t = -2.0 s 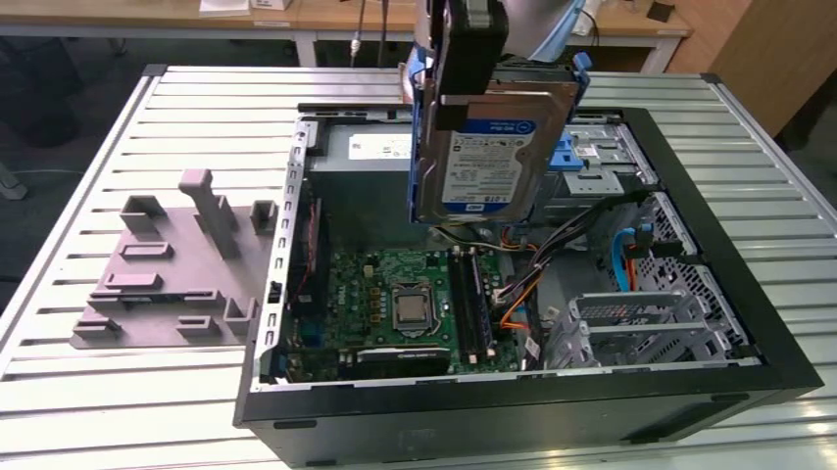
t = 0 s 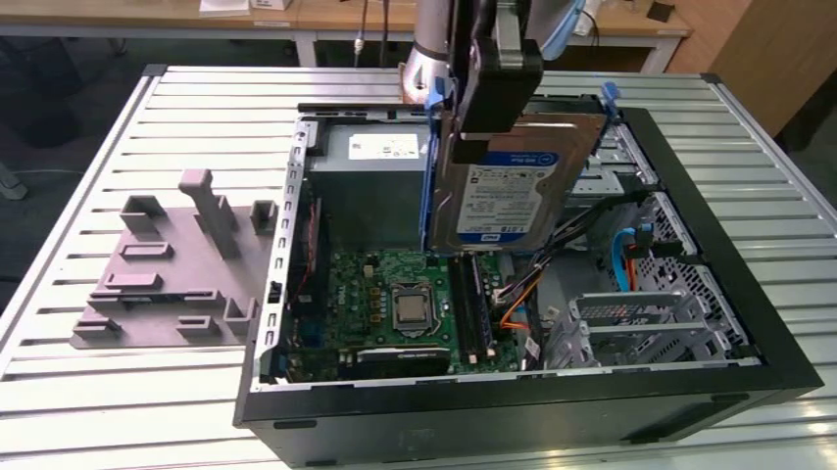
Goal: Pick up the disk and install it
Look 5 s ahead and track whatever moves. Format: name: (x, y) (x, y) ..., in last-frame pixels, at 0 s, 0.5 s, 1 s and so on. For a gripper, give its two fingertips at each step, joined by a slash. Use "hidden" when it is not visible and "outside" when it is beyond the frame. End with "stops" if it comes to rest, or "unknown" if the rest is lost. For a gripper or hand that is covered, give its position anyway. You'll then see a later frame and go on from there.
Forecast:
hard disk in blue caddy: (511, 178) (518, 185) (524, 192) (531, 200) (538, 204) (543, 212) (549, 219) (557, 224) (568, 227) (578, 231) (584, 237)
gripper: (464, 131)/(468, 158) (471, 137)/(476, 164) (474, 148)/(479, 176) (481, 153)/(487, 181) (488, 155)/(494, 184) (491, 163)/(497, 193) (495, 171)/(502, 202) (503, 174)/(511, 205) (517, 176)/(525, 208) (526, 182)/(535, 214) (531, 188)/(540, 220)

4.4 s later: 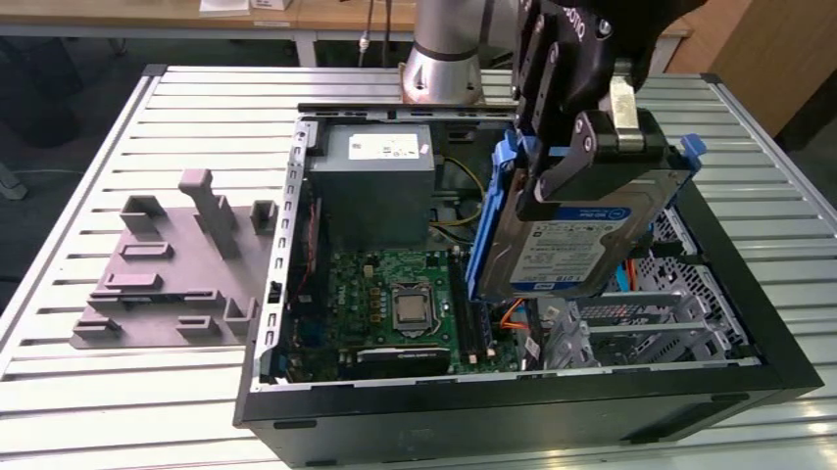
hard disk in blue caddy: (577, 230) (583, 237) (592, 237) (601, 238) (610, 239) (619, 239) (628, 239) (637, 239) (646, 239) stops
gripper: (525, 180)/(534, 211) (530, 187)/(539, 219) (540, 189)/(550, 221) (550, 190)/(561, 222) (561, 192)/(572, 223) (568, 192)/(579, 224) (574, 192)/(586, 224) (588, 192)/(600, 224) (600, 193)/(613, 224) stops

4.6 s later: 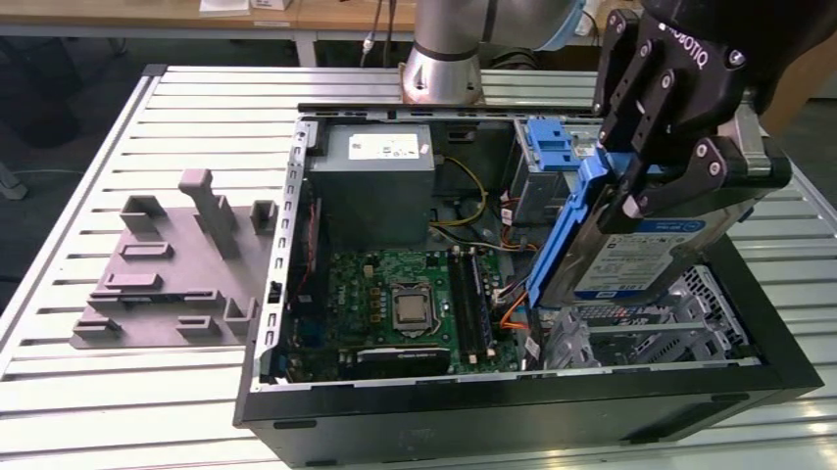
hard disk in blue caddy: (646, 239) (654, 239) (664, 239) (671, 240) (683, 241) (694, 243) (702, 246) (702, 249) (702, 252) stops
gripper: (601, 193)/(614, 224) (607, 193)/(621, 225) (620, 194)/(634, 226) (626, 195)/(641, 226) (636, 197)/(652, 228) (655, 198)/(671, 229) (663, 202)/(679, 233) (663, 206)/(679, 237) (662, 210)/(679, 241) stops

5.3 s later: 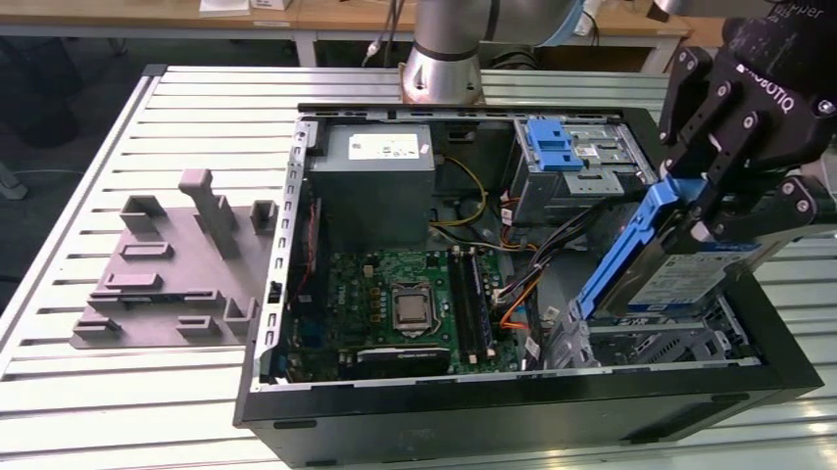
hard disk in blue caddy: (698, 257) (697, 259) (696, 261) (692, 265) (689, 269) (686, 272) (683, 275) (680, 279) (677, 282) (674, 286) (672, 289)
gripper: (661, 214)/(677, 245) (660, 215)/(676, 246) (659, 217)/(674, 248) (656, 221)/(672, 251) (654, 225)/(669, 255) (651, 229)/(666, 259) (648, 233)/(663, 263) (646, 236)/(660, 267) (643, 240)/(657, 270) (641, 243)/(655, 273) (639, 246)/(653, 276)

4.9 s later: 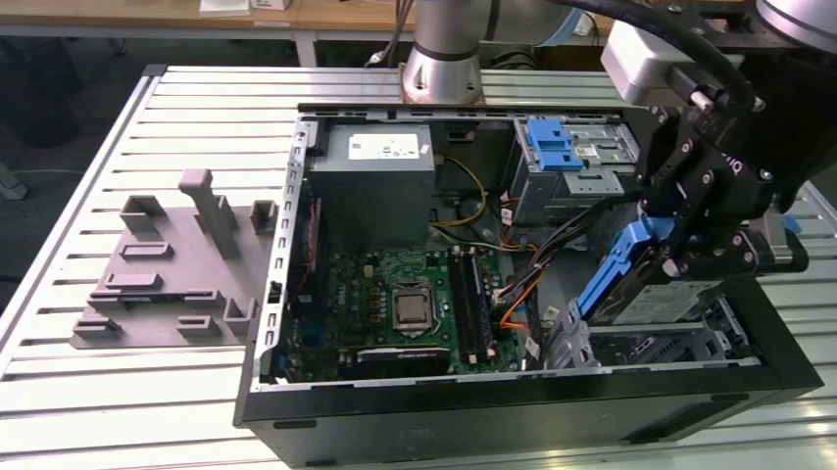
hard disk in blue caddy: (672, 289) (669, 292) (666, 294) (664, 298) (660, 302) (658, 304) (655, 307) (653, 311) (651, 313) stops
gripper: (640, 246)/(653, 276) (637, 249)/(650, 279) (634, 253)/(647, 283) (632, 257)/(644, 286) (629, 261)/(641, 290) (626, 264)/(638, 293) (624, 268)/(635, 297) (621, 271)/(633, 300) (619, 275)/(630, 303) (616, 278)/(627, 306) (614, 280)/(625, 309)

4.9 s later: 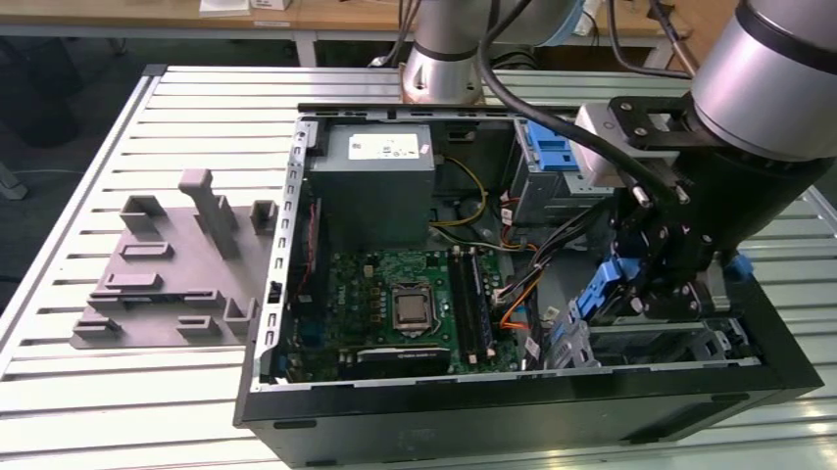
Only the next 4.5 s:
hard disk in blue caddy: (647, 317) (647, 317) (646, 319) (643, 323) (640, 327) (637, 331) (633, 337) stops
gripper: (615, 280)/(625, 308) (614, 280)/(625, 309) (614, 281)/(625, 309) (613, 283)/(623, 311) (611, 285)/(622, 313) (610, 286)/(621, 314) (608, 279)/(624, 321) (609, 282)/(623, 319) (612, 291)/(618, 310) (615, 300)/(615, 301)

